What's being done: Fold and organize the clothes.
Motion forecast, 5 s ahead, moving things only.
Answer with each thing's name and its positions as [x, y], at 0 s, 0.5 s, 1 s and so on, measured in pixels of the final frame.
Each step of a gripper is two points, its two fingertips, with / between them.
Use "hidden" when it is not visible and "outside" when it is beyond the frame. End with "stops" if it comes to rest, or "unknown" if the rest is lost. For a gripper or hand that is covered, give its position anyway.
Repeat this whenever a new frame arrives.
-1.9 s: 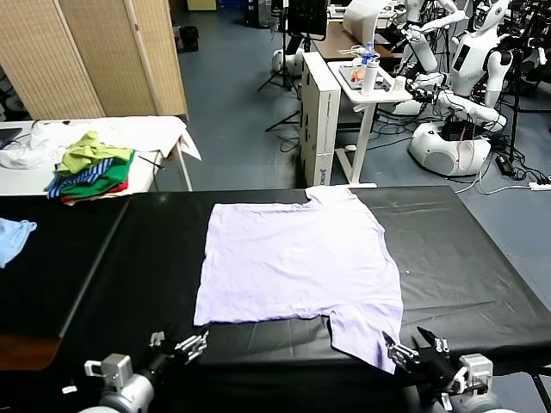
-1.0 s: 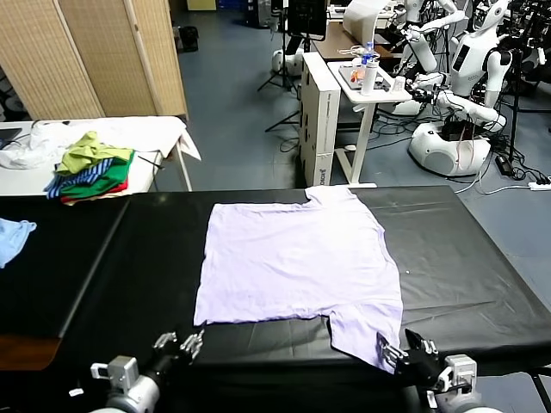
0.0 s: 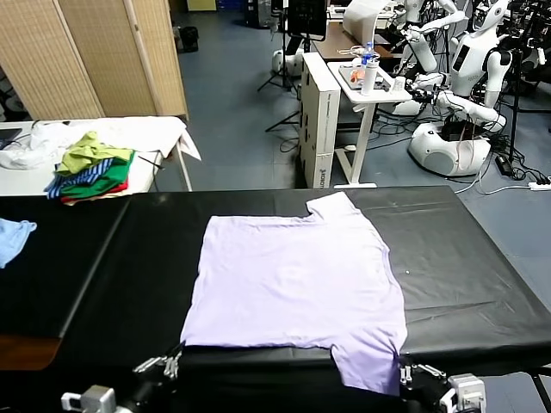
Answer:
lavender T-shirt: [301, 288] [298, 272] [295, 259] [294, 257] [294, 257] [294, 257] [294, 257] [293, 262] [288, 279] [282, 293] [282, 293]
robot's left gripper: [182, 337]/[185, 337] [182, 295]/[185, 295] [188, 268]/[191, 268] [188, 268]/[191, 268] [185, 270]/[200, 271] [177, 283]/[208, 284] [179, 289]/[203, 290] [186, 295]/[189, 295] [168, 323]/[172, 323] [148, 338]/[168, 339] [138, 315]/[174, 314]
robot's right gripper: [384, 320]/[381, 320] [377, 279]/[374, 279] [363, 262]/[360, 262] [366, 262]/[363, 262] [391, 267]/[358, 273] [406, 285]/[373, 291] [387, 295]/[375, 297] [386, 308]/[383, 309] [385, 327]/[382, 328] [405, 323]/[367, 333] [409, 266]/[374, 274]

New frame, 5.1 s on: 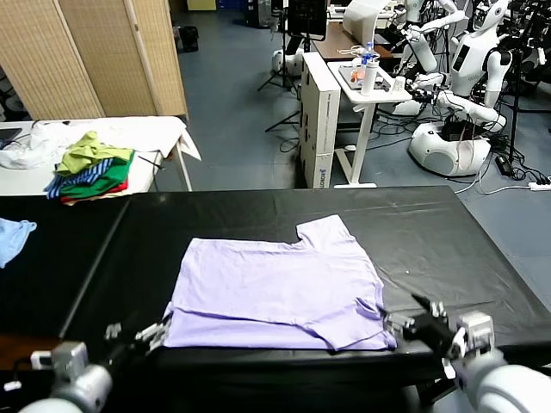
lavender T-shirt: [282, 293] [282, 293] [282, 293] [282, 293] [282, 293] [282, 293] [282, 291] [280, 293] [279, 299] [278, 307] [277, 309]
robot's left gripper: [140, 302]/[176, 301] [154, 251]/[184, 250] [176, 232]/[203, 231] [179, 238]/[205, 237] [184, 241]/[205, 240] [195, 241]/[201, 241] [191, 240]/[193, 240] [186, 247]/[189, 248] [185, 268]/[188, 268] [175, 284]/[178, 285] [173, 303]/[176, 304]
robot's right gripper: [407, 255]/[372, 263] [381, 228]/[352, 234] [368, 222]/[340, 226] [362, 225]/[335, 230] [356, 228]/[335, 232] [347, 229]/[343, 230] [350, 219]/[347, 219] [358, 235]/[356, 236] [370, 267]/[367, 267] [369, 277]/[366, 278] [365, 284]/[363, 285]

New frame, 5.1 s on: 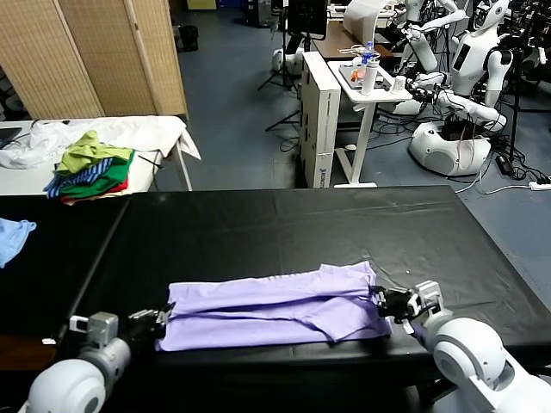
lavender T-shirt: [276, 310] [276, 311] [275, 311] [275, 311] [276, 310] [278, 306] [279, 305] [279, 305] [277, 305] [263, 304] [210, 302]
robot's left gripper: [173, 305]/[176, 305] [152, 299]/[185, 304] [156, 278]/[188, 280] [156, 289]/[188, 288] [176, 288]/[180, 288] [181, 276]/[186, 276] [158, 282]/[190, 283] [160, 296]/[191, 296] [178, 301]/[190, 300] [164, 294]/[169, 294] [93, 286]/[99, 287]
robot's right gripper: [365, 284]/[362, 285] [390, 268]/[357, 278] [381, 256]/[350, 259] [374, 260]/[349, 262] [366, 262]/[363, 262] [378, 257]/[358, 258] [400, 253]/[367, 256] [410, 252]/[375, 256] [409, 249]/[374, 253] [406, 256]/[372, 258] [407, 263]/[372, 264]

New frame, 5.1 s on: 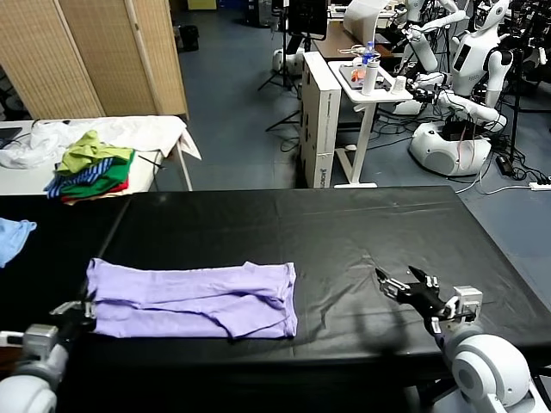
lavender T-shirt: [193, 301] [232, 300] [236, 300] [239, 300] [241, 301] [242, 301] stops
robot's left gripper: [107, 289]/[112, 289] [213, 277]/[217, 276] [246, 281]/[250, 281] [256, 279]/[260, 279] [261, 286]/[265, 285] [264, 288]/[275, 286] [238, 272]/[265, 265] [196, 273]/[226, 267] [185, 281]/[216, 274] [182, 280]/[213, 274] [181, 276]/[212, 272]
robot's right gripper: [408, 267]/[373, 268] [413, 279]/[378, 279] [413, 282]/[378, 282] [411, 283]/[376, 283] [410, 283]/[375, 283] [402, 278]/[368, 280] [345, 269]/[313, 278] [290, 260]/[260, 275] [301, 264]/[273, 281] [301, 265]/[272, 281] [305, 267]/[276, 285]

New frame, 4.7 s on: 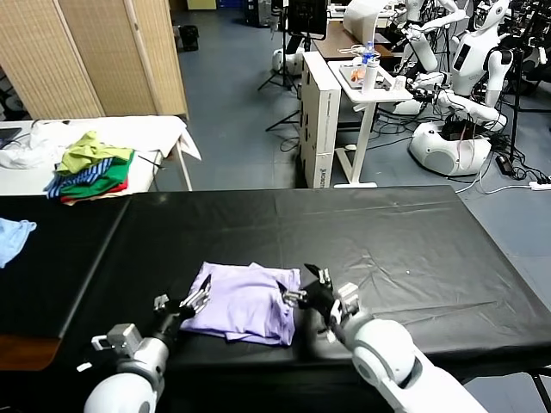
lavender T-shirt: [244, 304] [244, 304] [244, 304] [244, 304] [248, 304] [217, 301] [178, 297] [139, 293] [176, 295] [212, 301] [221, 304]
robot's left gripper: [180, 279]/[211, 274] [182, 273]/[213, 271] [189, 285]/[216, 281] [188, 287]/[212, 281] [194, 289]/[215, 281] [198, 285]/[201, 284] [140, 272]/[144, 272] [75, 257]/[81, 257] [195, 275]/[199, 274] [245, 280]/[251, 279] [223, 276]/[255, 274]
robot's right gripper: [303, 261]/[273, 277] [322, 261]/[291, 277] [372, 273]/[338, 282] [377, 276]/[343, 285] [376, 277]/[342, 286] [372, 281]/[338, 289] [364, 281]/[331, 290] [354, 285]/[321, 295] [362, 288]/[329, 297] [354, 289]/[321, 297] [316, 289]/[286, 294]

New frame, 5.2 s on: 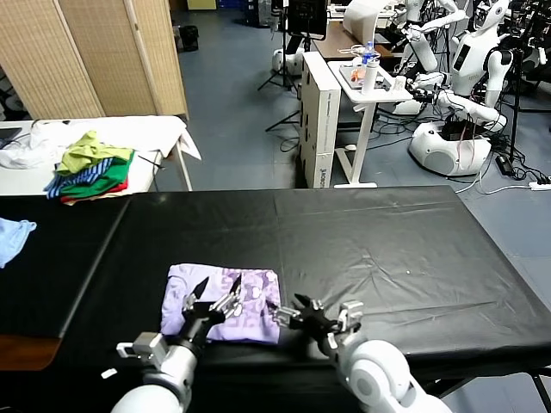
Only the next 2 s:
lavender T-shirt: [221, 304] [235, 303] [259, 300] [275, 298] [275, 298]
robot's left gripper: [212, 276]/[244, 274] [191, 273]/[225, 271] [176, 271]/[210, 268] [170, 275]/[204, 272] [159, 282]/[195, 282]
robot's right gripper: [298, 291]/[268, 296] [276, 300]/[268, 302] [315, 290]/[312, 290] [350, 282]/[323, 289] [373, 269]/[339, 279]

